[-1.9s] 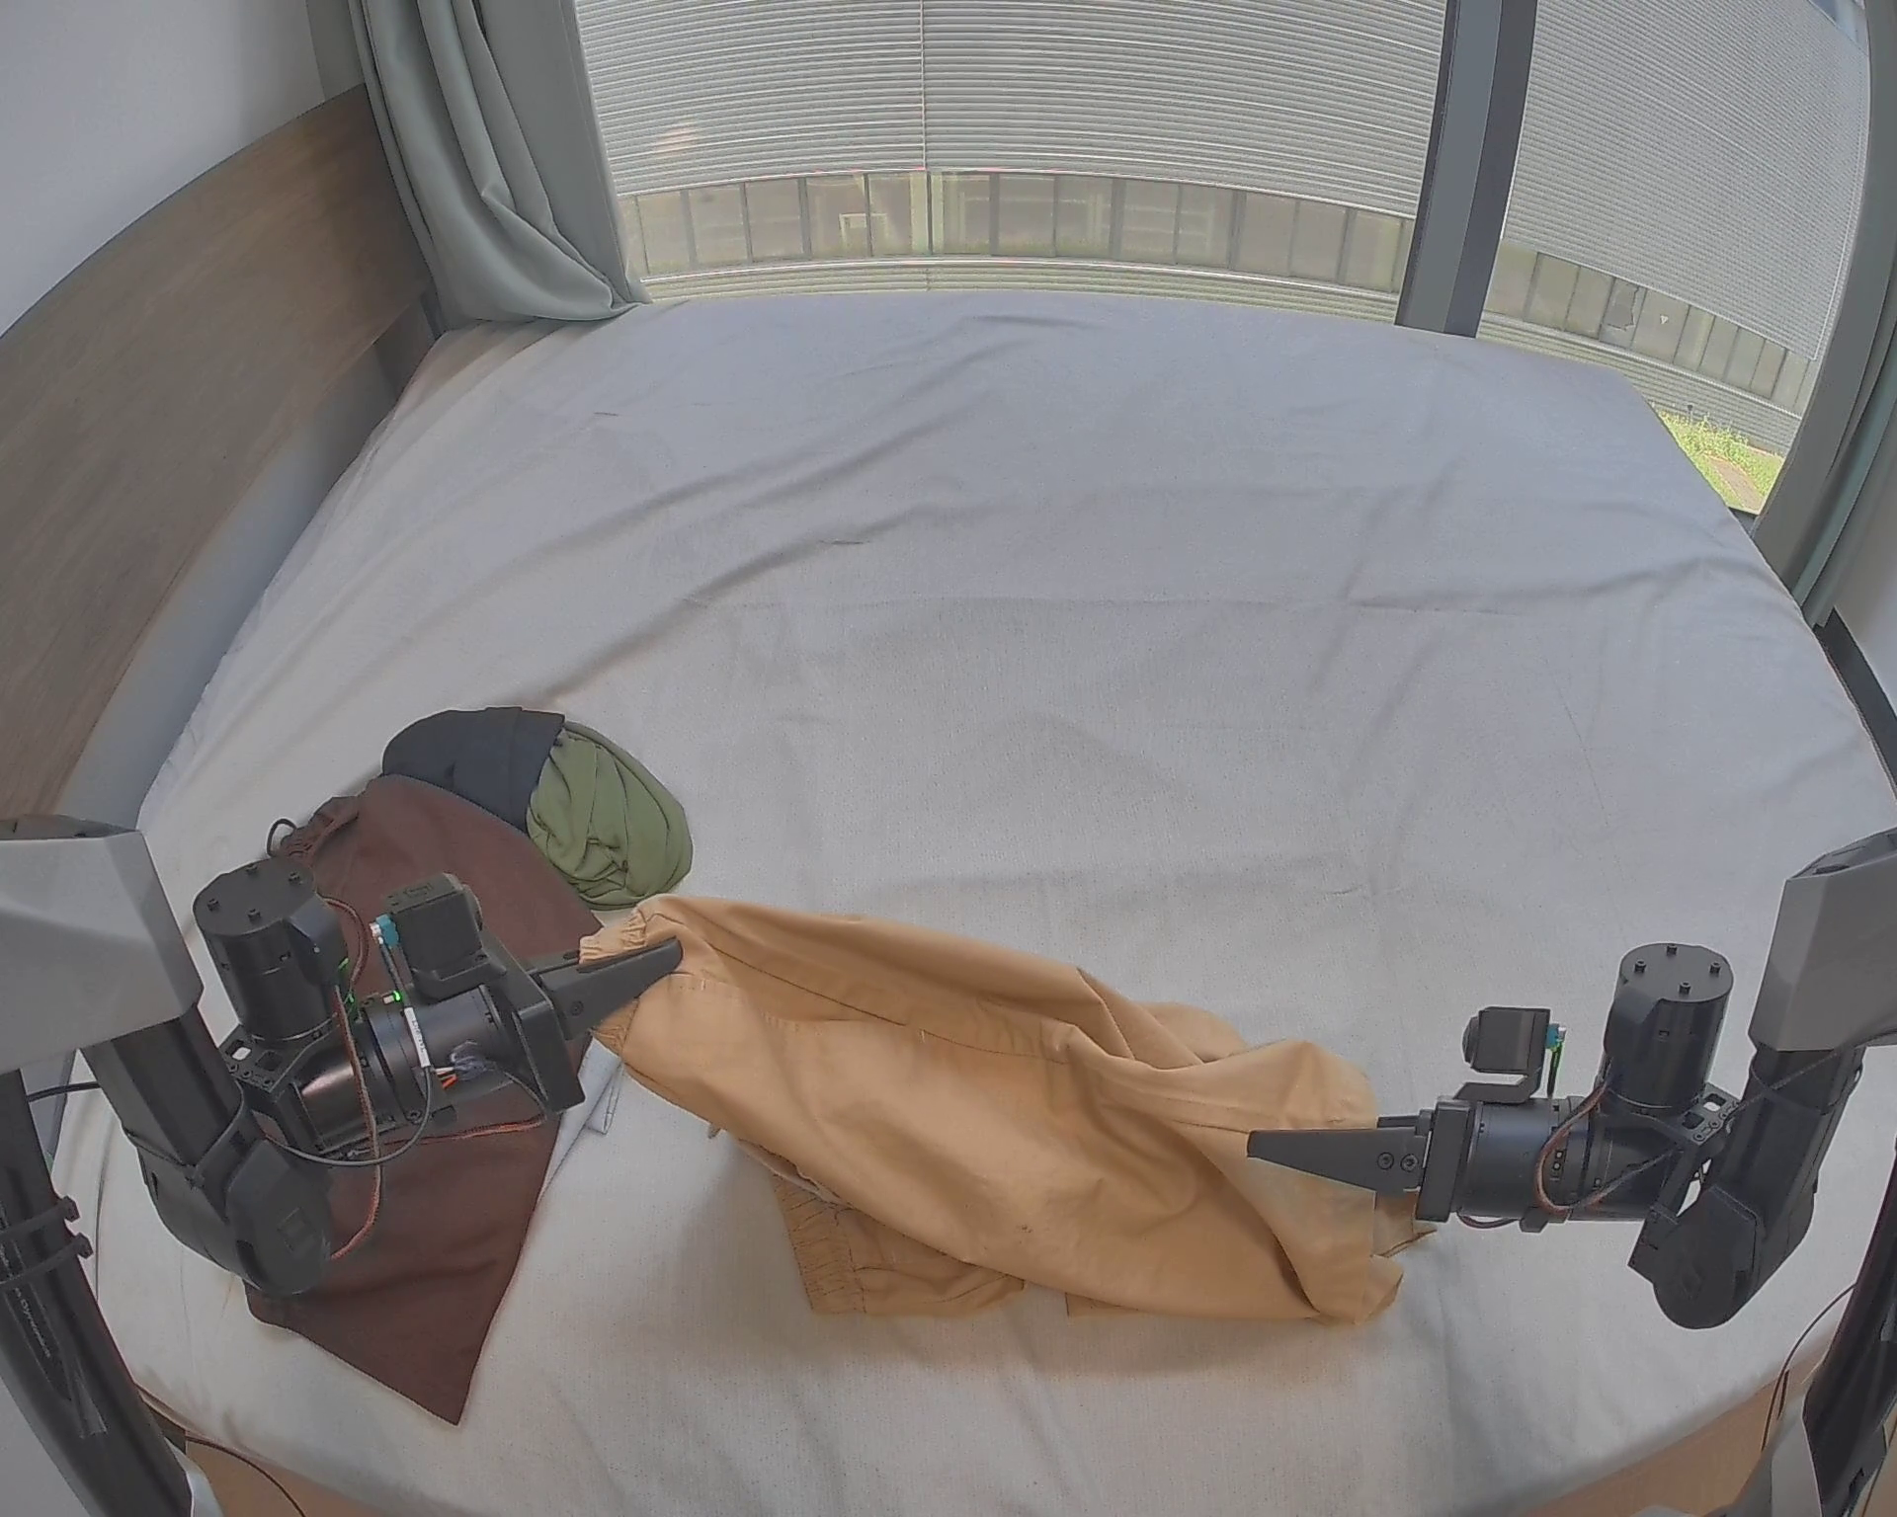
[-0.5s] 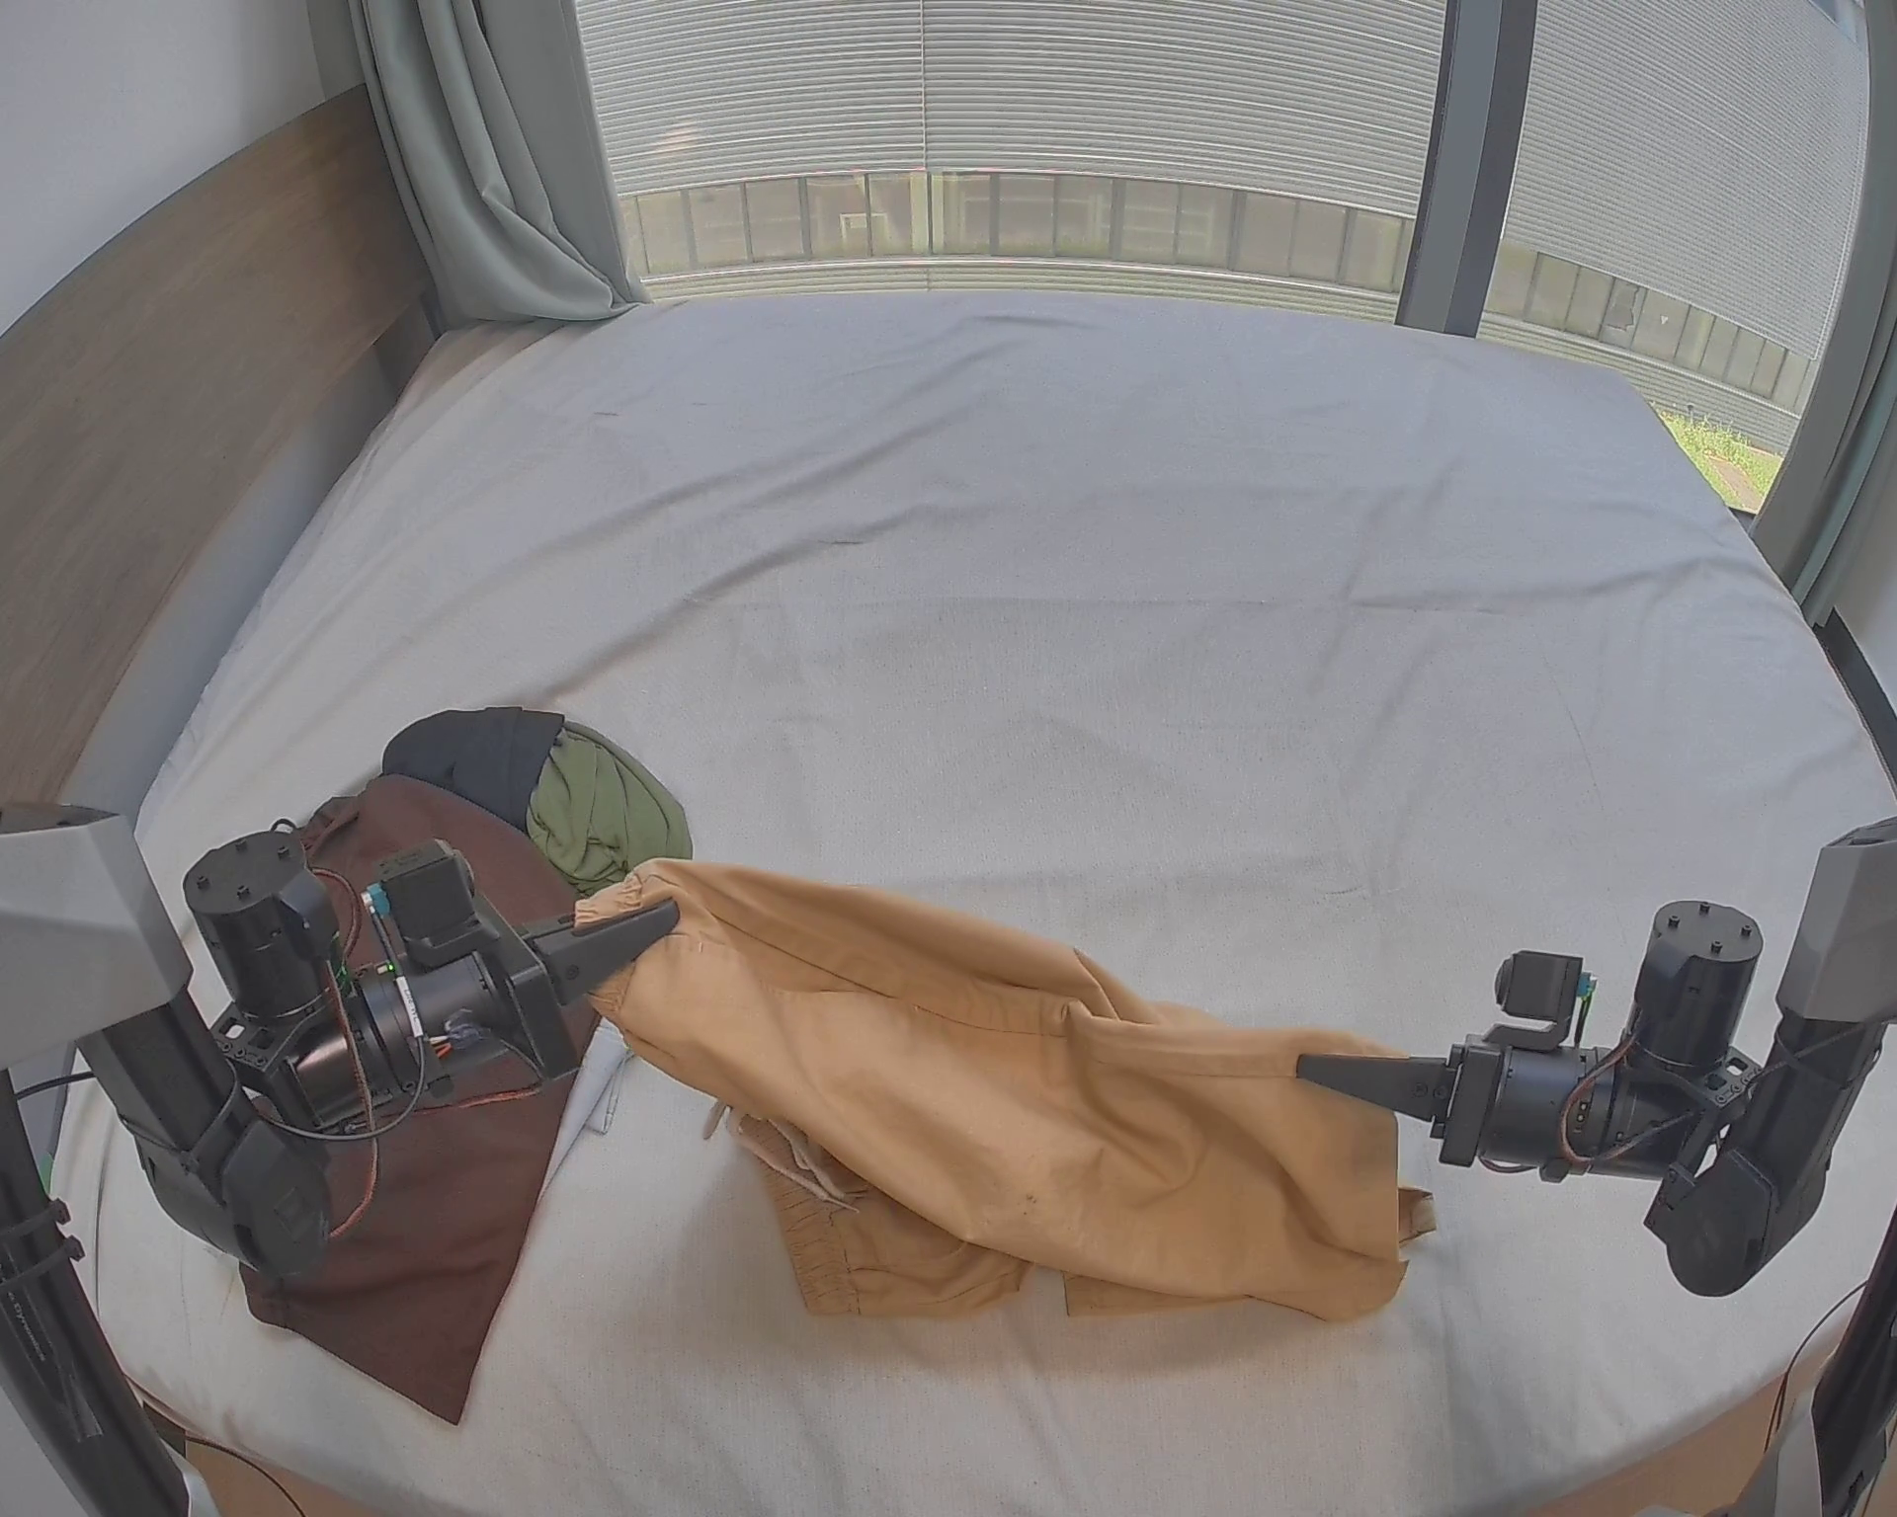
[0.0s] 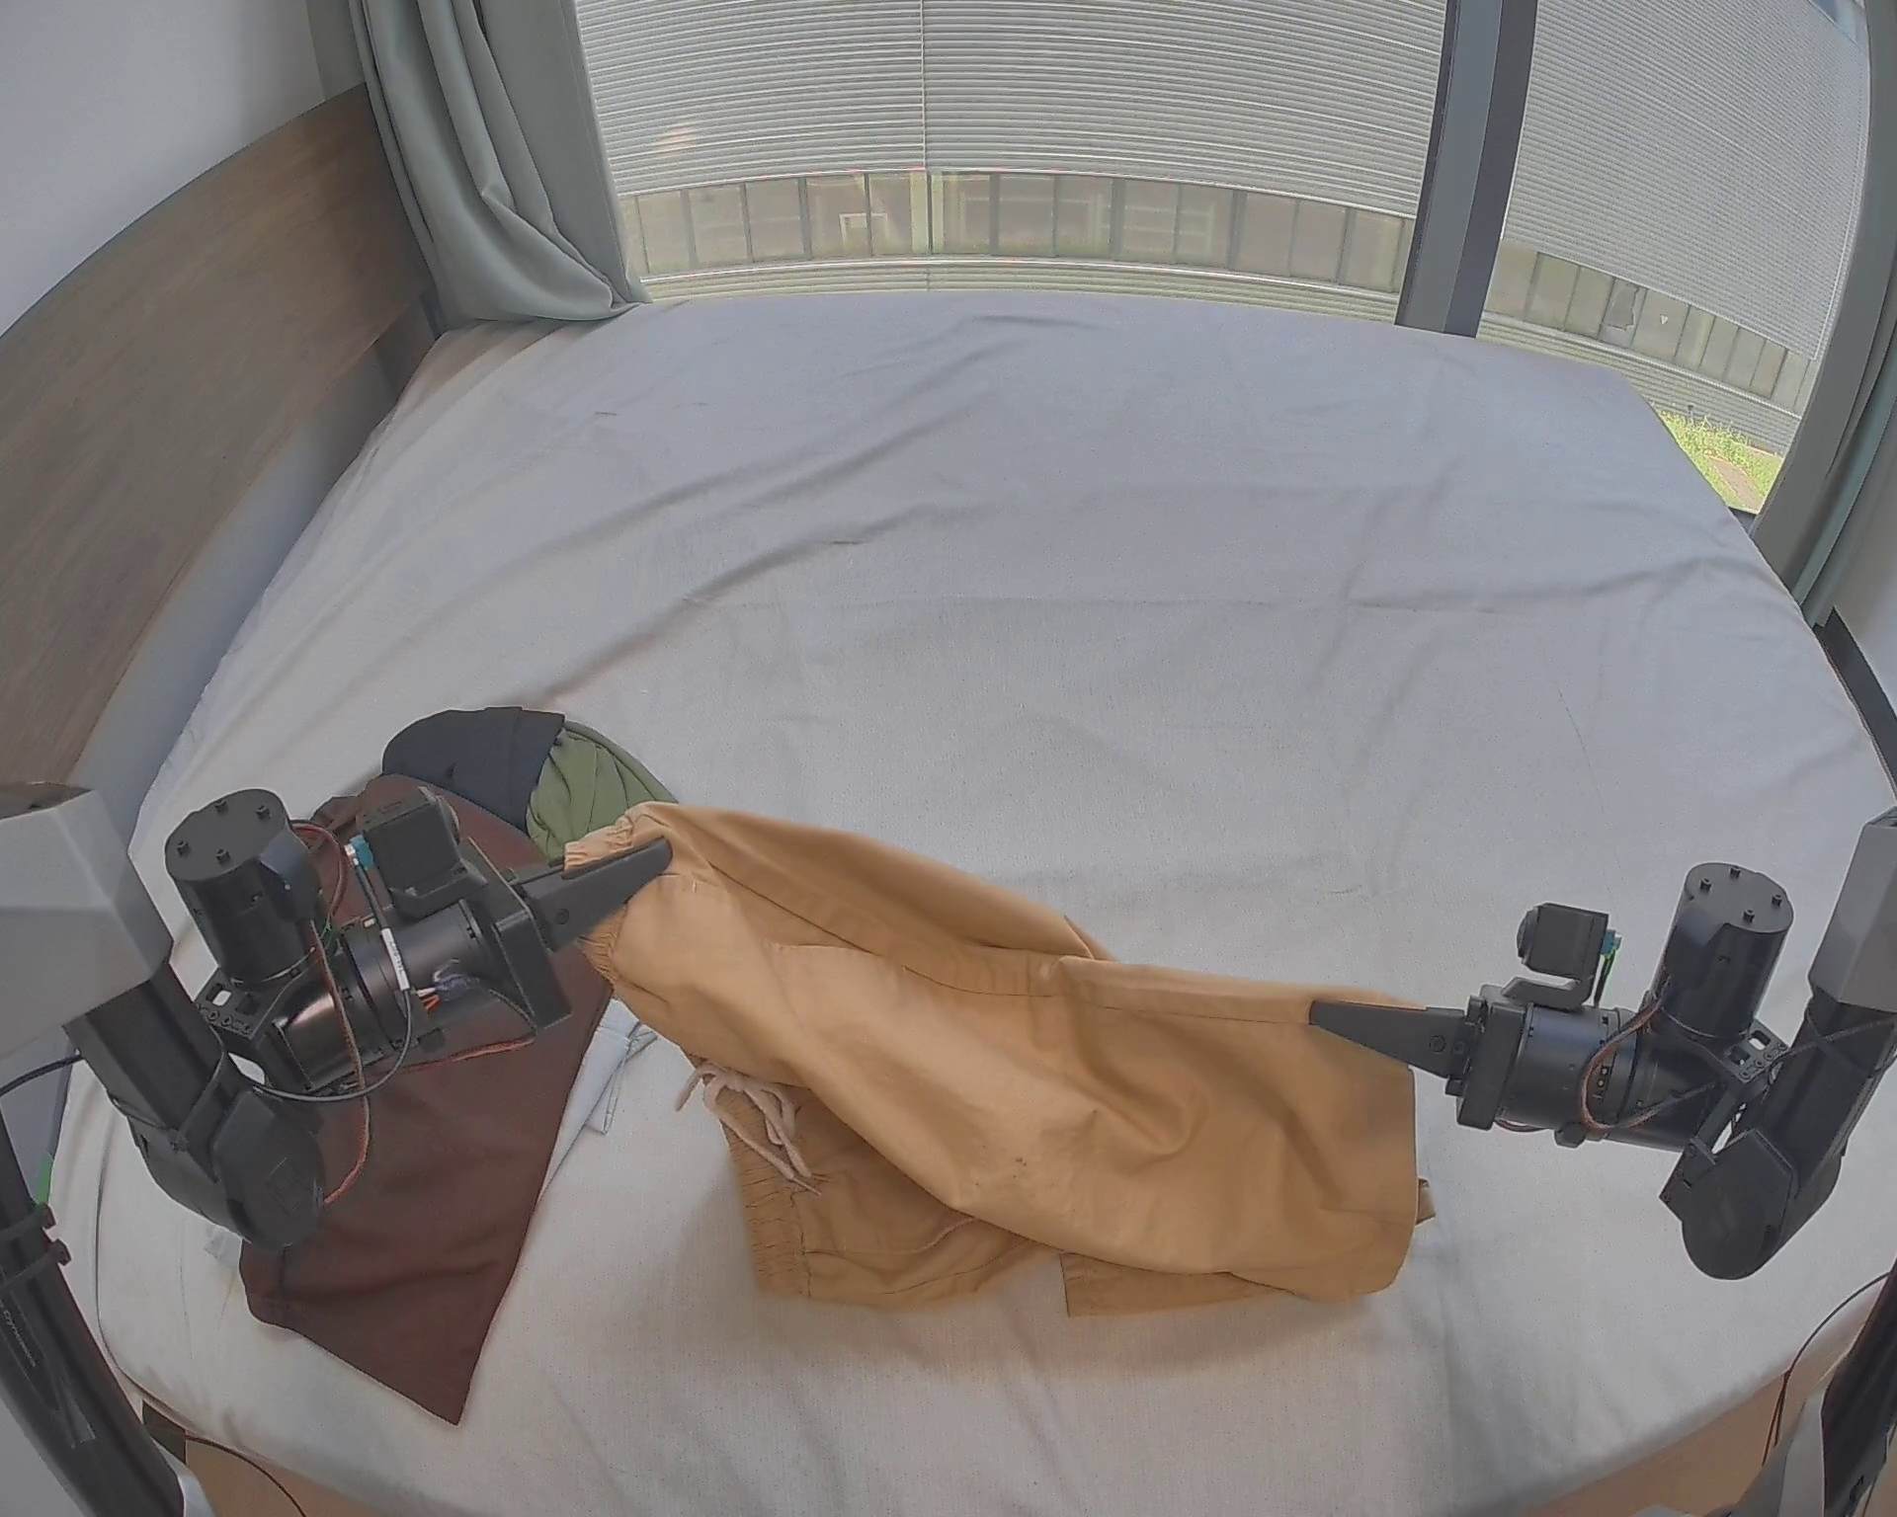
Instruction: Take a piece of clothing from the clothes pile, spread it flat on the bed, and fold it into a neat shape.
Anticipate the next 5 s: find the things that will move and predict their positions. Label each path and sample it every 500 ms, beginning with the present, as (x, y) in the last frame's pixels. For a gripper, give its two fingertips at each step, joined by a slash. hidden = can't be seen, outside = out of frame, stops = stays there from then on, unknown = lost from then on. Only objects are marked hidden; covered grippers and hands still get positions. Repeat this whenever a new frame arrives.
tan drawstring shorts: (993, 1070) (993, 1046) (996, 1037) (999, 1022) (1008, 1007) (1021, 994) (1032, 981) (1041, 966) (1044, 956) stops
robot's left gripper: (660, 848)/(665, 852) (649, 793)/(654, 797) (647, 787)/(652, 790) (623, 768)/(628, 771) (616, 763)/(621, 767) (626, 774)/(632, 777) (629, 774)/(634, 776) (626, 768)/(630, 770) (623, 767)/(627, 769) (613, 753)/(617, 754) (603, 746)/(608, 747)
robot's right gripper: (1315, 1007)/(1317, 1006) (1334, 965)/(1335, 963) (1335, 938)/(1336, 936) (1356, 882)/(1357, 881) (1375, 821)/(1376, 821) (1399, 778)/(1400, 778) (1427, 741)/(1428, 742) (1464, 705)/(1465, 706) stops

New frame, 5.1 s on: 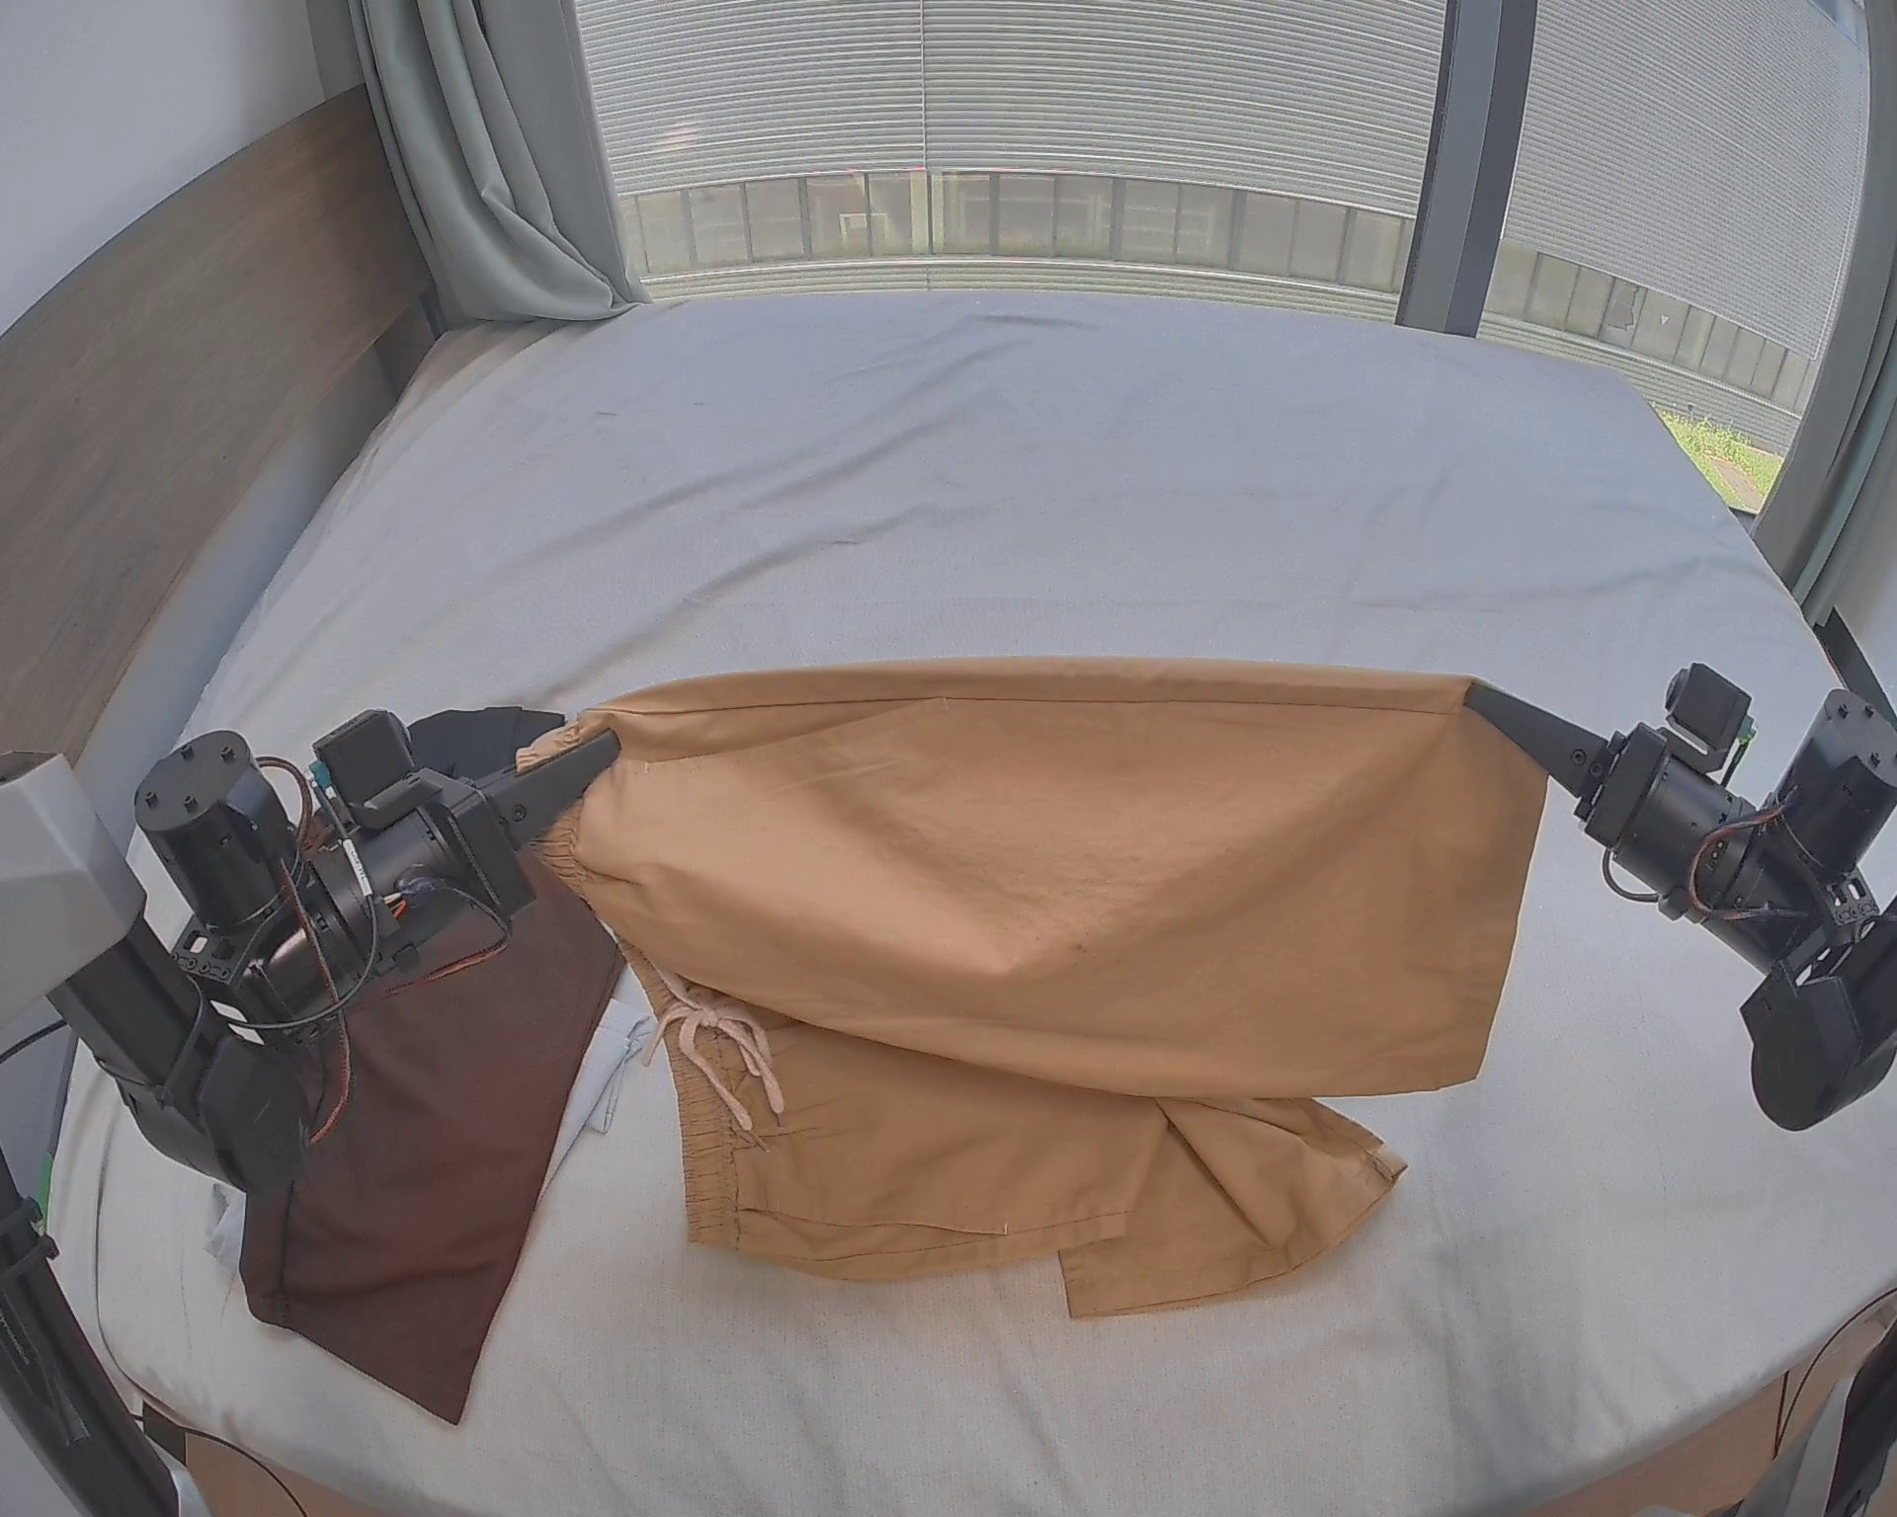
tan drawstring shorts: (1037, 945) (1034, 921) (1026, 921) (1019, 934) (1013, 943) (1009, 956) (1006, 979) (1005, 997) stops
robot's left gripper: (604, 744)/(609, 745) (615, 721)/(620, 721) (647, 687)/(653, 686) (674, 704)/(679, 702) (678, 712)/(683, 710) (677, 718)/(700, 707) (662, 743)/(722, 699) (639, 805)/(704, 759) (581, 890)/(647, 880) (558, 911)/(627, 946) (565, 950)/(639, 996)
robot's right gripper: (1476, 687)/(1477, 688) (1445, 628)/(1446, 629) (1403, 638)/(1405, 639) (1368, 654)/(1369, 656) (1326, 657)/(1327, 658) (1316, 649)/(1318, 651) (1297, 668)/(1335, 697) (1308, 723)/(1351, 749) (1303, 781)/(1351, 794) (1313, 864)/(1363, 860) (1328, 913)/(1379, 909)

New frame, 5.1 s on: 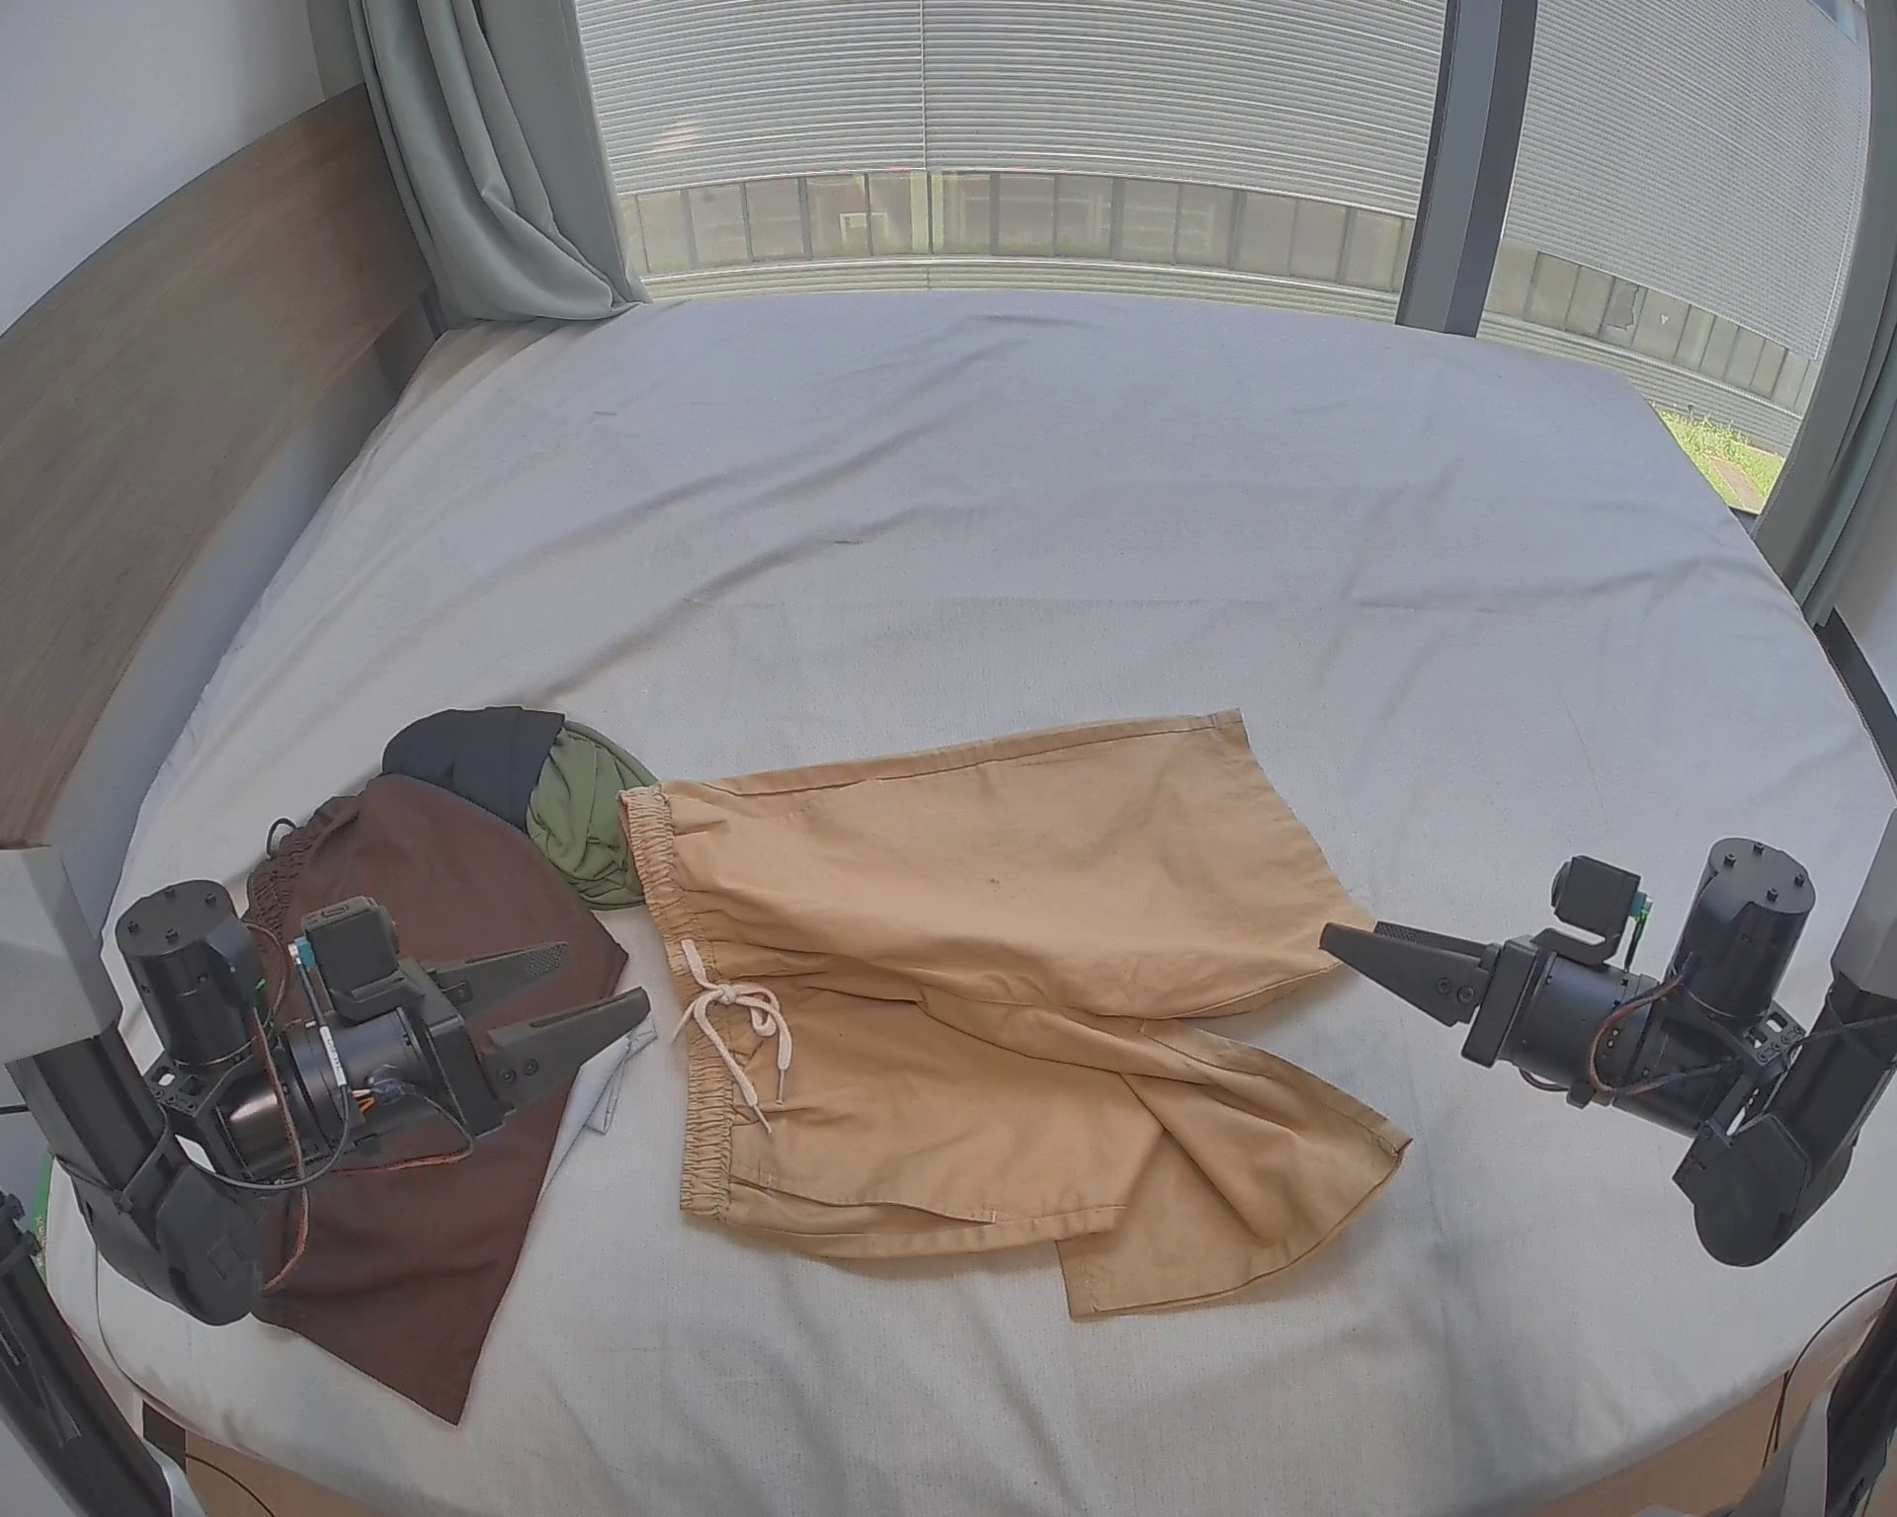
robot's left gripper: (568, 956)/(642, 1005) (574, 972)/(649, 1022) (578, 976)/(652, 1026) (582, 977)/(656, 1028) (585, 982)/(660, 1033) stops
robot's right gripper: (1330, 931)/(1381, 927) (1348, 1049)/(1413, 1030) (1351, 1102)/(1419, 1094) (1334, 1138)/(1404, 1132) (1370, 1138)/(1374, 1137) (1376, 1018)/(1381, 1018) (1393, 954)/(1397, 954) (1379, 923)/(1384, 923) (1367, 920)/(1381, 920) (1314, 1034)/(1402, 1023) (1276, 1157)/(1363, 1132)

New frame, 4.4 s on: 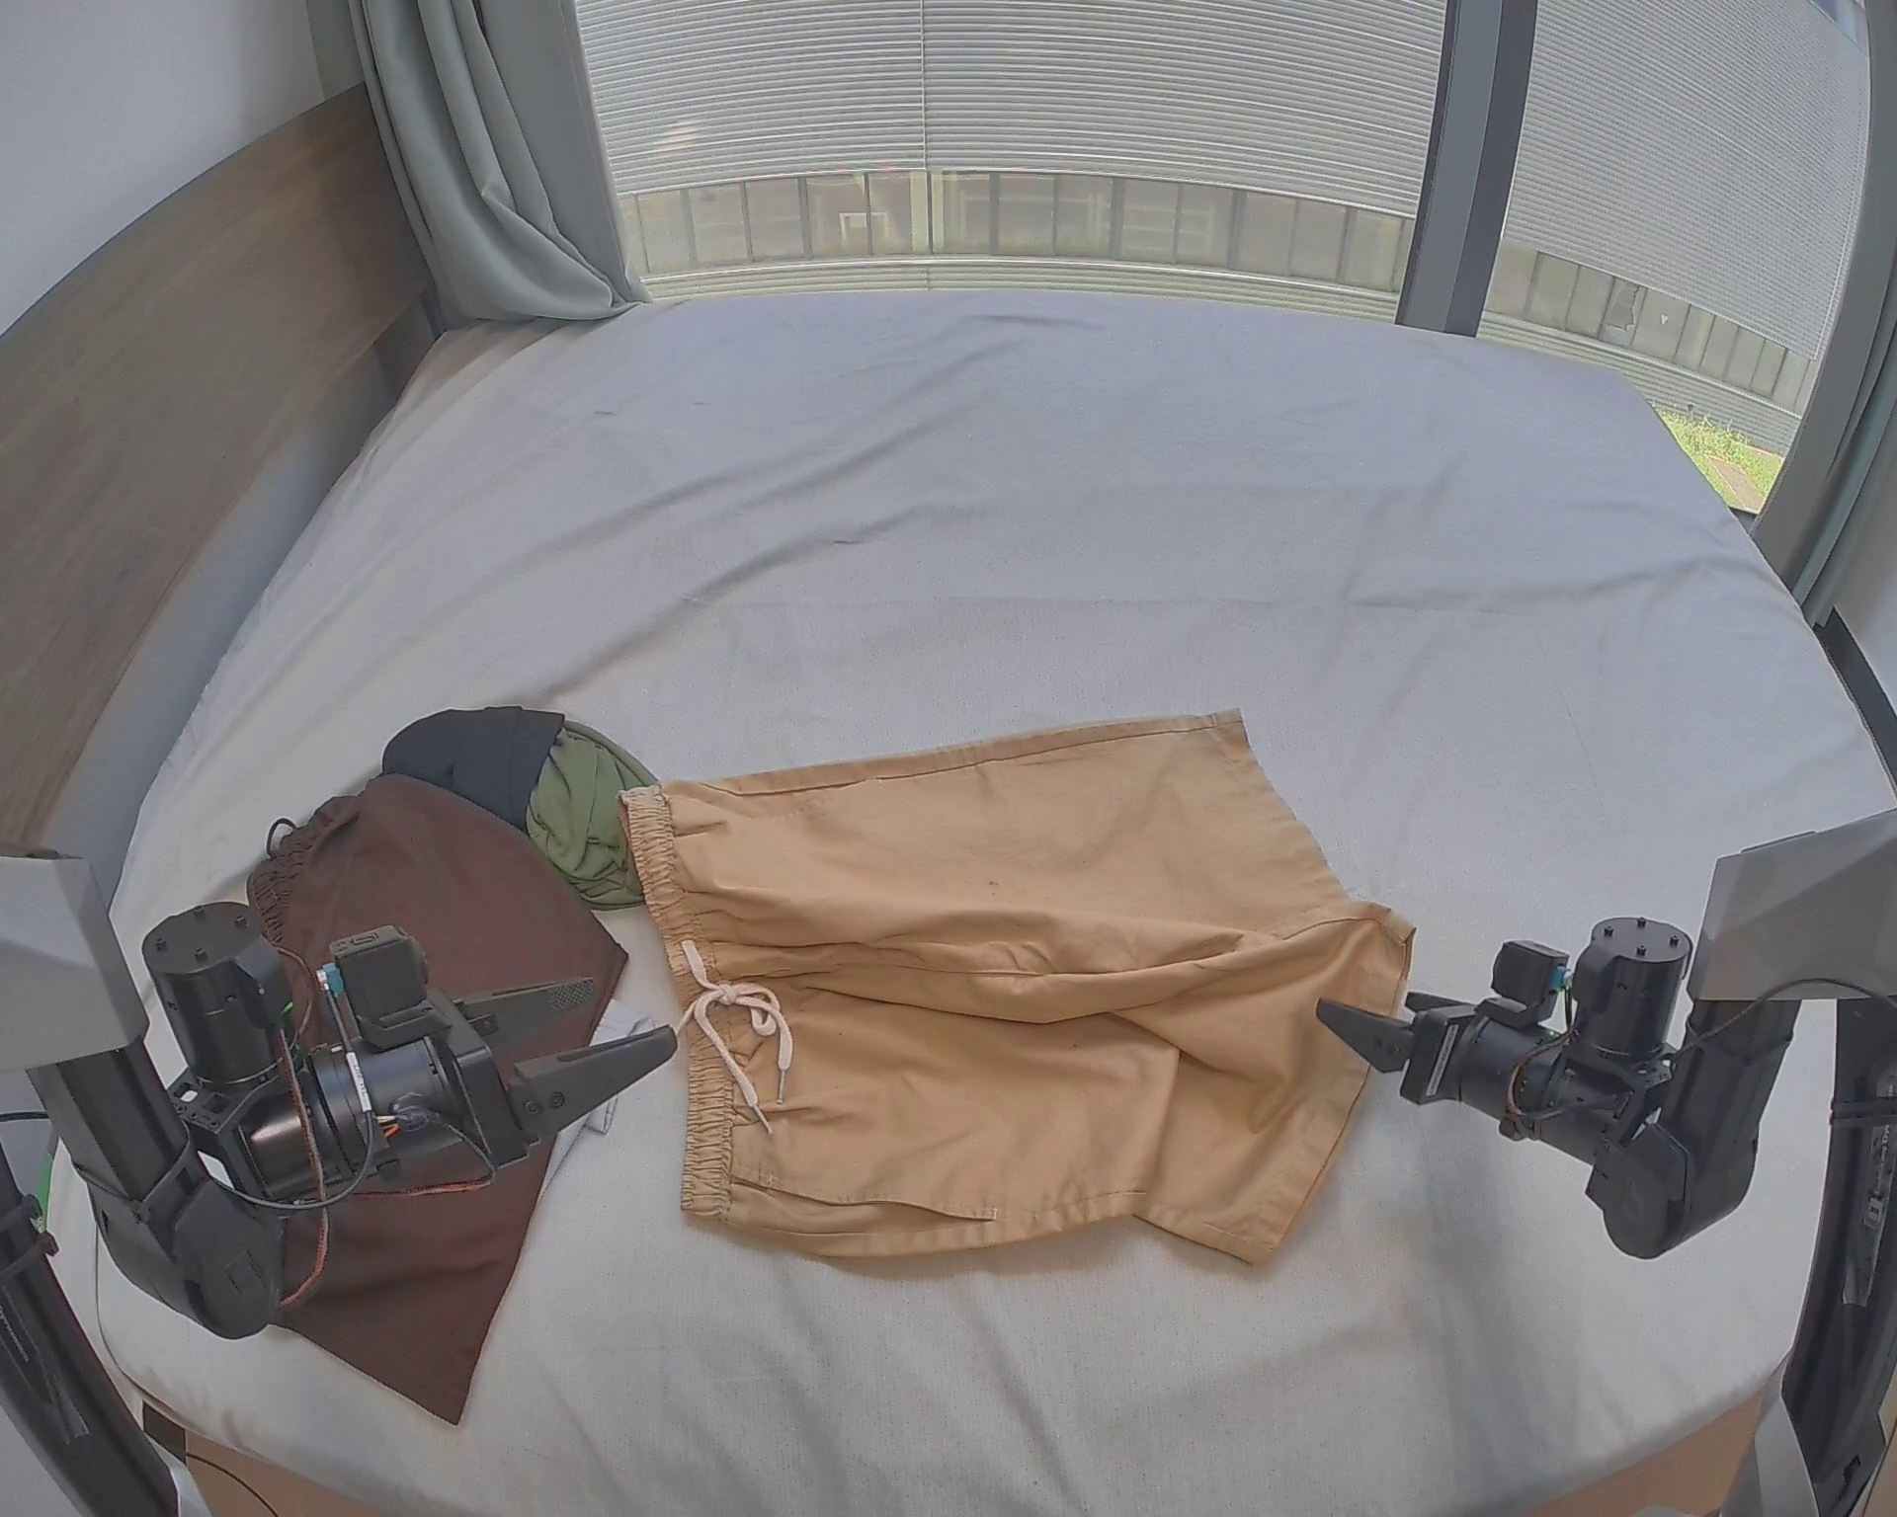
robot's left gripper: (595, 991)/(670, 1043) (594, 990)/(669, 1042) (594, 992)/(669, 1043) (594, 993)/(669, 1045) (595, 994)/(669, 1046) (598, 1006)/(671, 1057) (604, 1033)/(676, 1080) (617, 1077)/(690, 1121) (626, 1117)/(698, 1156) (646, 1162)/(718, 1195) (673, 1181)/(747, 1209)
robot's right gripper: (1323, 1004)/(1409, 996) (1282, 1143)/(1369, 1121) (1247, 1199)/(1335, 1170) (1211, 1244)/(1299, 1210) (1239, 1226)/(1254, 1221) (1295, 1224)/(1299, 1222) (1392, 1188)/(1396, 1186) stops

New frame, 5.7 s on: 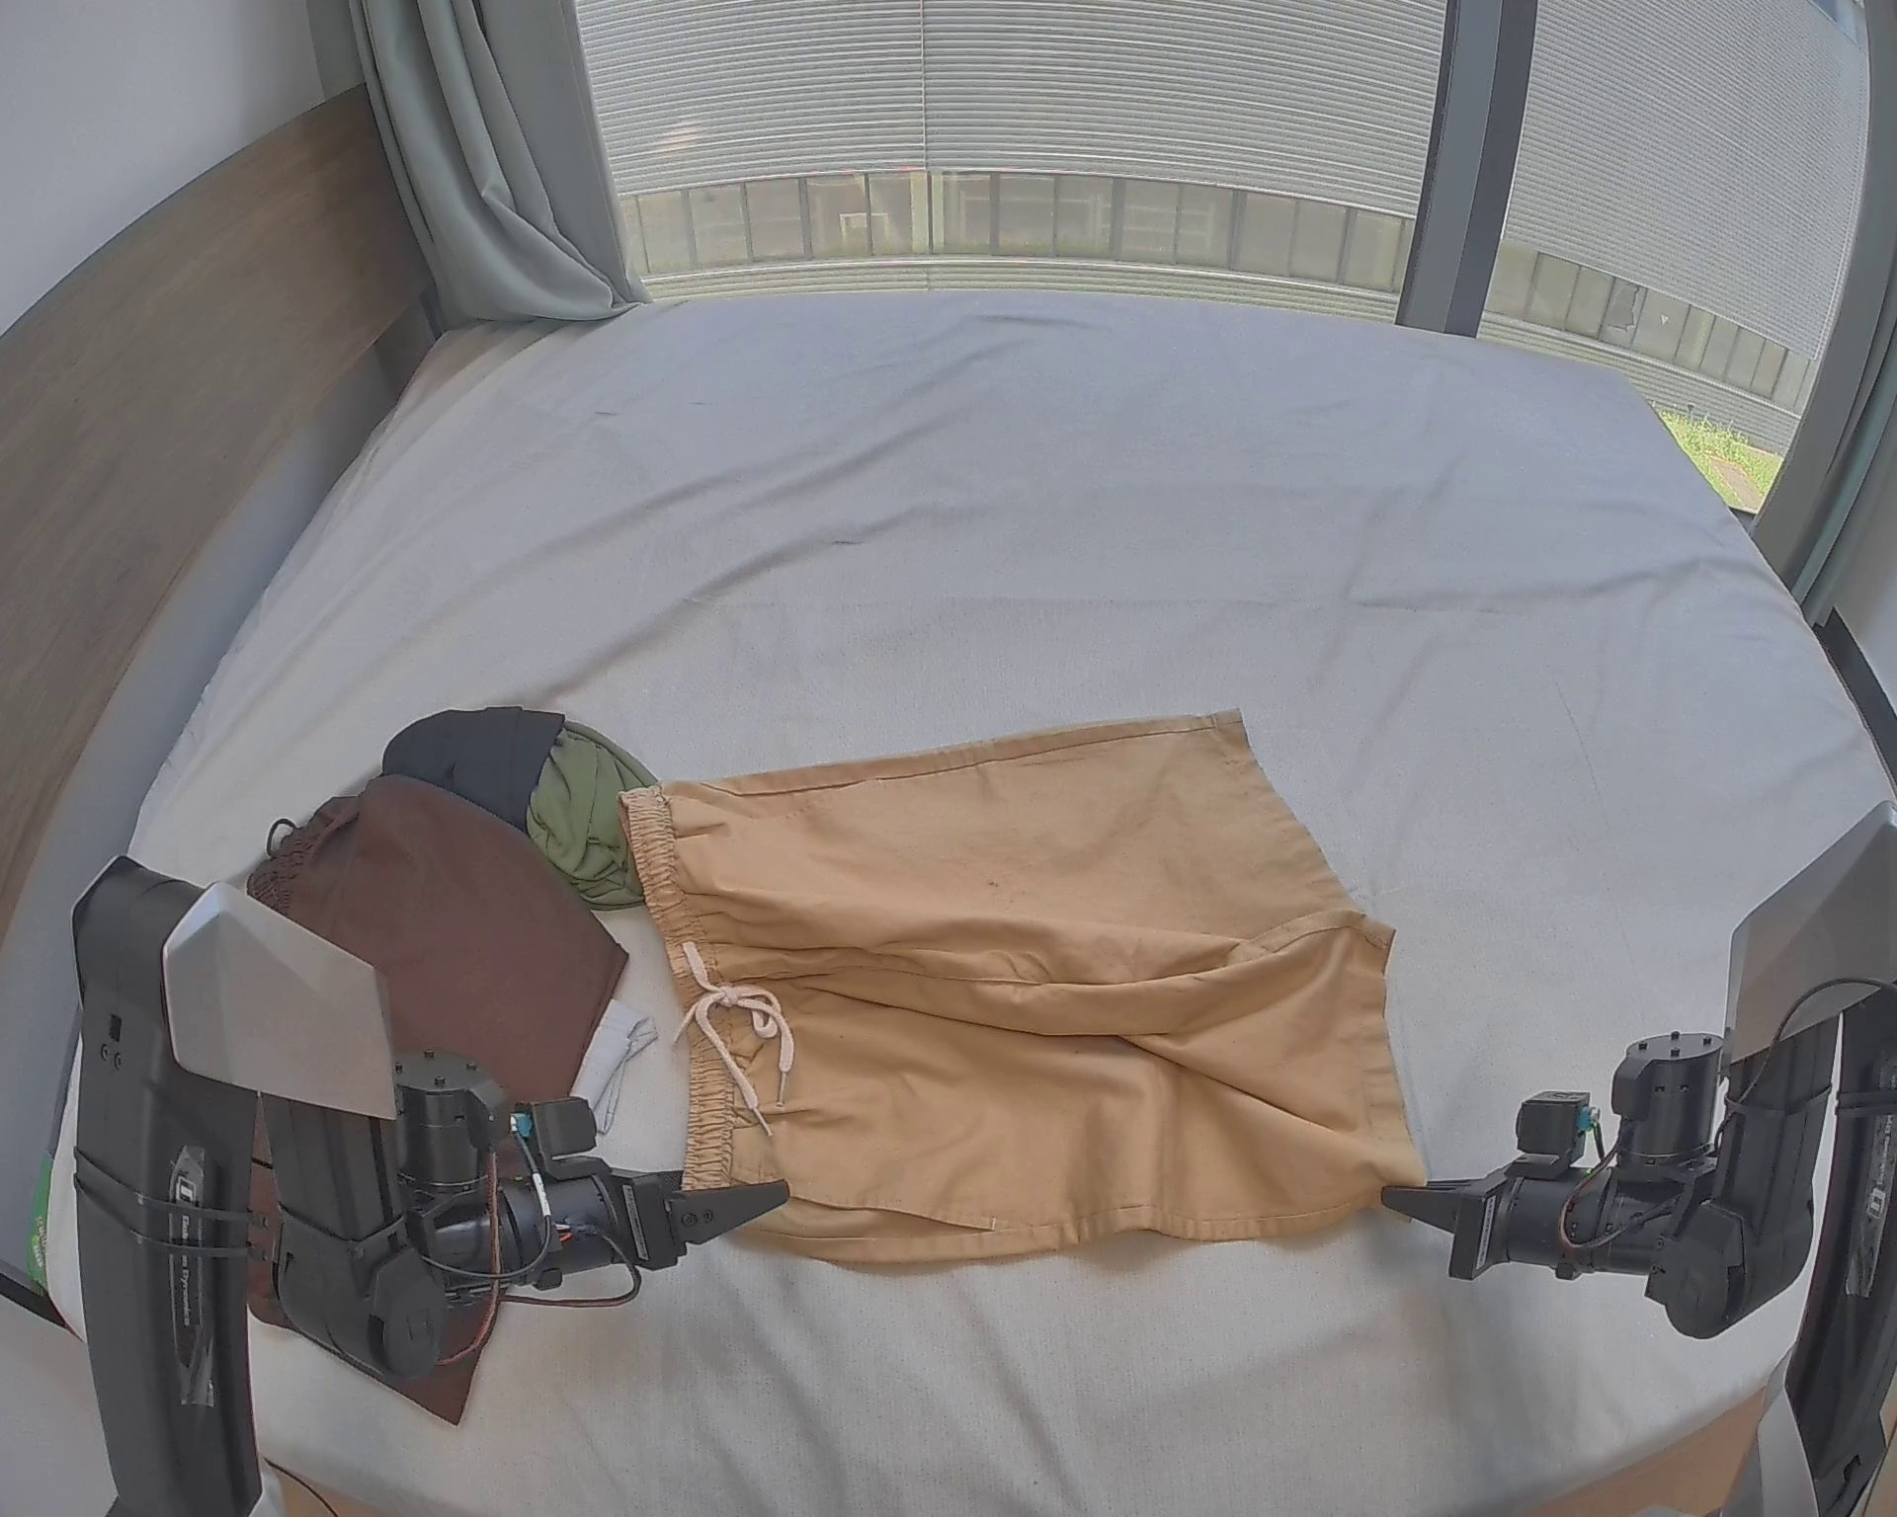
tan drawstring shorts: (1020, 995) (1020, 995) (1016, 1009) (1012, 1030) (1009, 1042) (1008, 1052) (1007, 1056) stops
robot's left gripper: (703, 1187)/(785, 1198) (737, 1194)/(746, 1195) (716, 1213)/(723, 1214) (690, 1234)/(697, 1235) (675, 1244)/(682, 1245) (668, 1265)/(674, 1267) (652, 1291)/(658, 1294) (650, 1292)/(656, 1295) (647, 1295)/(654, 1298) (632, 1306)/(638, 1311) (634, 1308)/(640, 1313)
robot's right gripper: (1387, 1191)/(1391, 1189) (1385, 1193)/(1390, 1192) (1388, 1209)/(1393, 1207) (1399, 1232)/(1403, 1229) (1405, 1242)/(1409, 1239) (1418, 1265)/(1422, 1262) (1419, 1280)/(1423, 1276) (1427, 1275)/(1431, 1272) (1426, 1275)/(1430, 1271) (1429, 1287)/(1433, 1282) (1433, 1289)/(1436, 1285)

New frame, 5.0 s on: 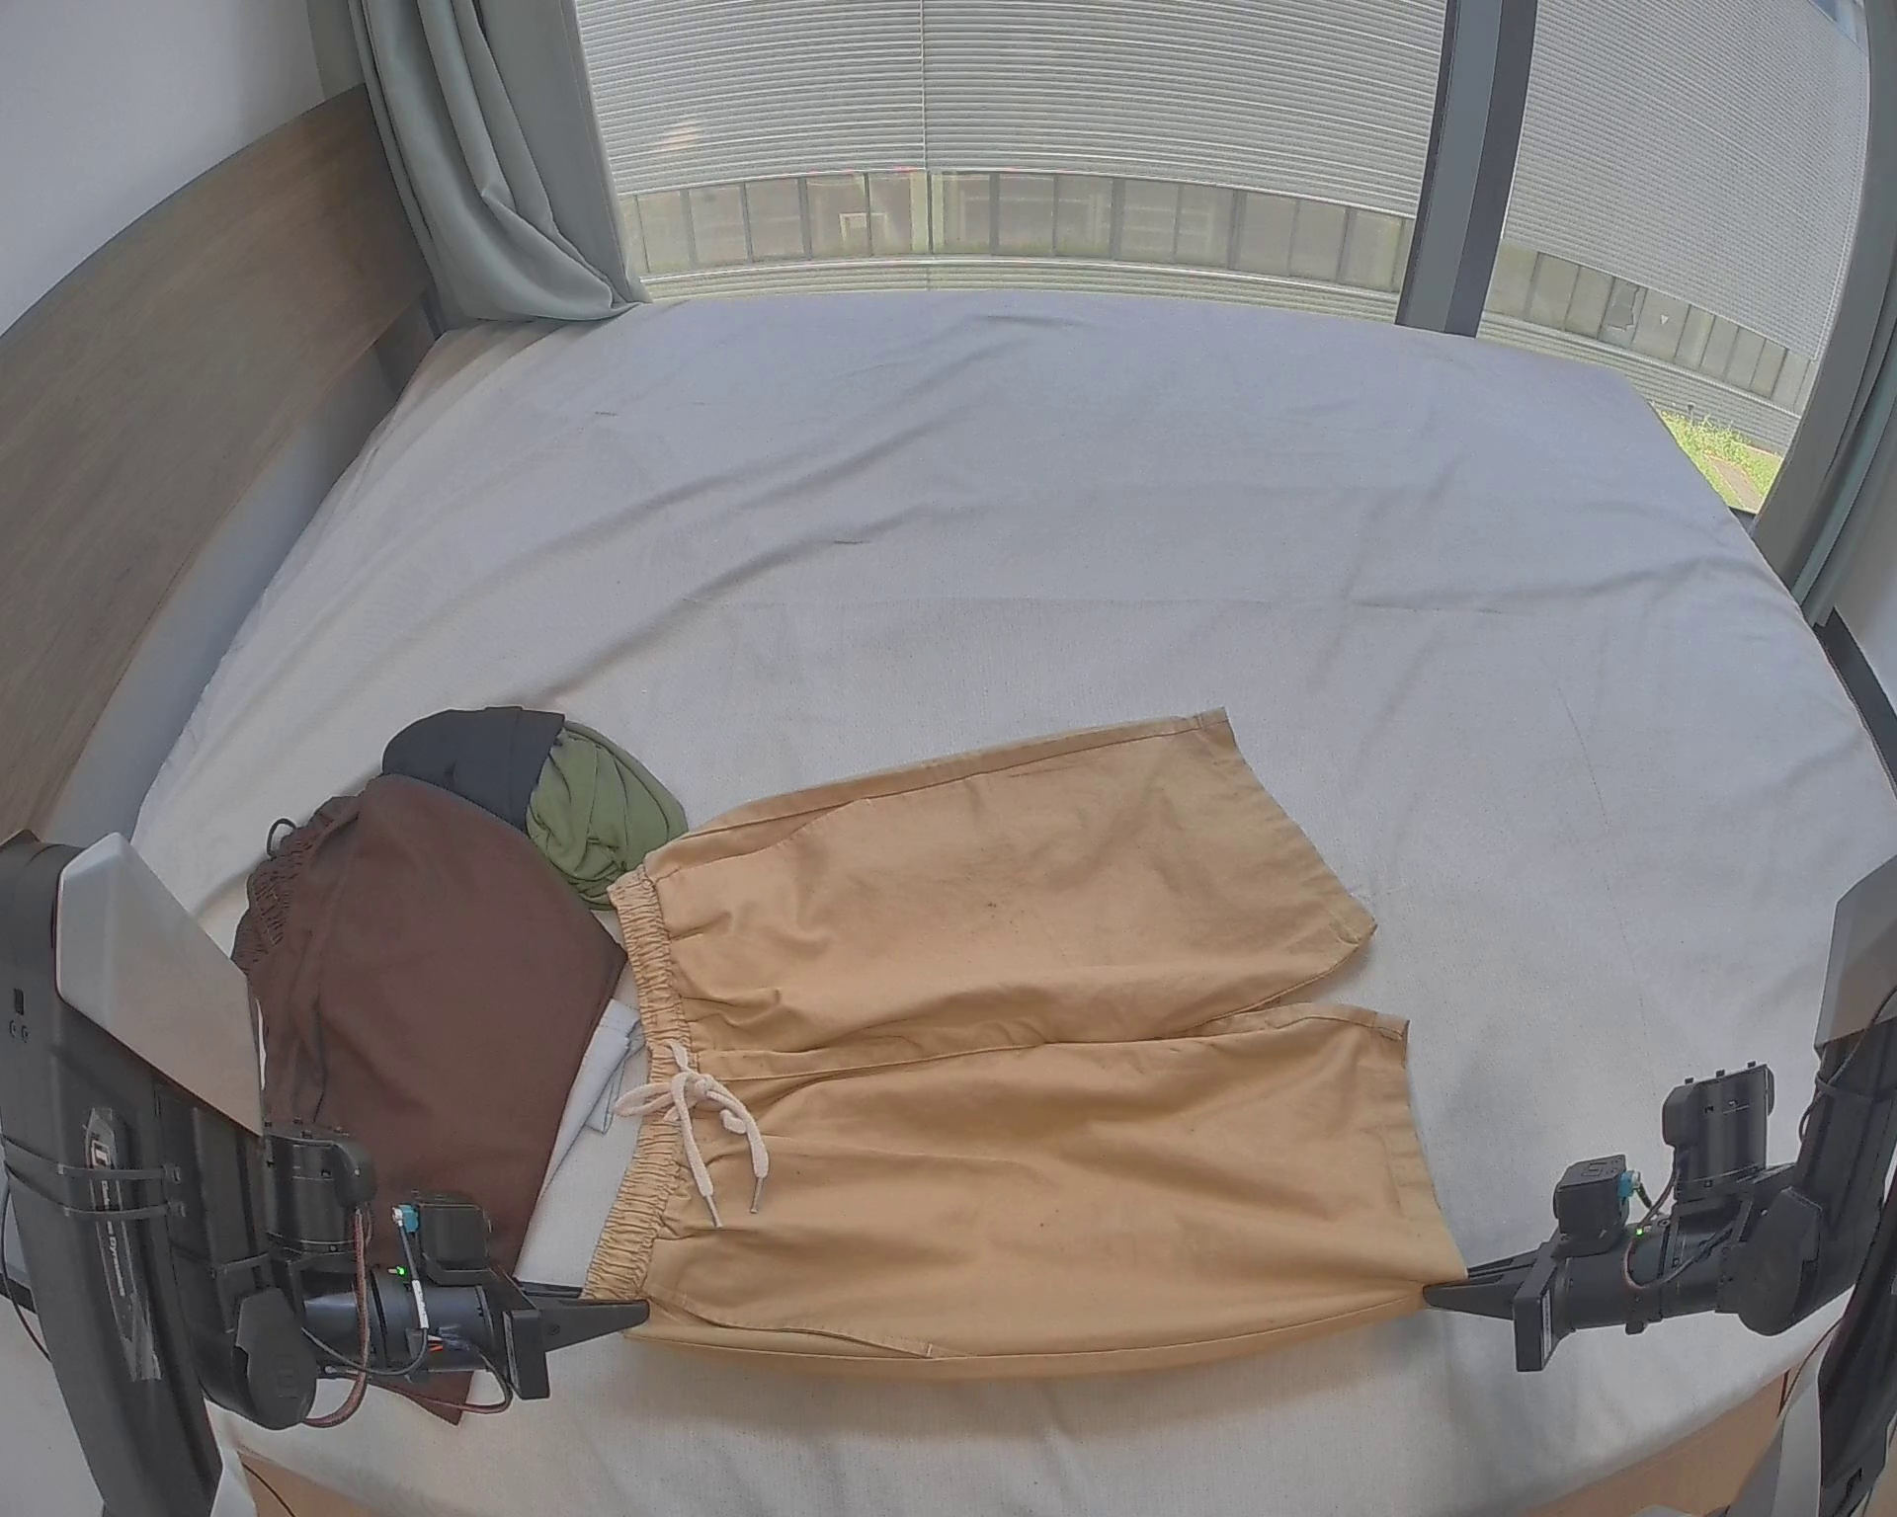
robot's left gripper: (634, 1308)/(640, 1313) (615, 1294)/(670, 1340) (601, 1275)/(674, 1335) (598, 1203)/(670, 1243) (599, 1169)/(672, 1211) (604, 1177)/(676, 1220) (605, 1177)/(677, 1221) (606, 1177)/(677, 1221) (606, 1176)/(677, 1220) (605, 1182)/(676, 1226) (620, 1264)/(689, 1307)
robot's right gripper: (1433, 1289)/(1436, 1285) (1417, 1308)/(1453, 1263) (1398, 1171)/(1470, 1111) (1368, 1091)/(1443, 1050) (1356, 1073)/(1431, 1040) (1342, 1045)/(1420, 1022) (1337, 1035)/(1403, 1017) (1379, 984)/(1384, 984) (1375, 971)/(1382, 970) (1357, 1008)/(1431, 990) (1362, 1088)/(1428, 1047)

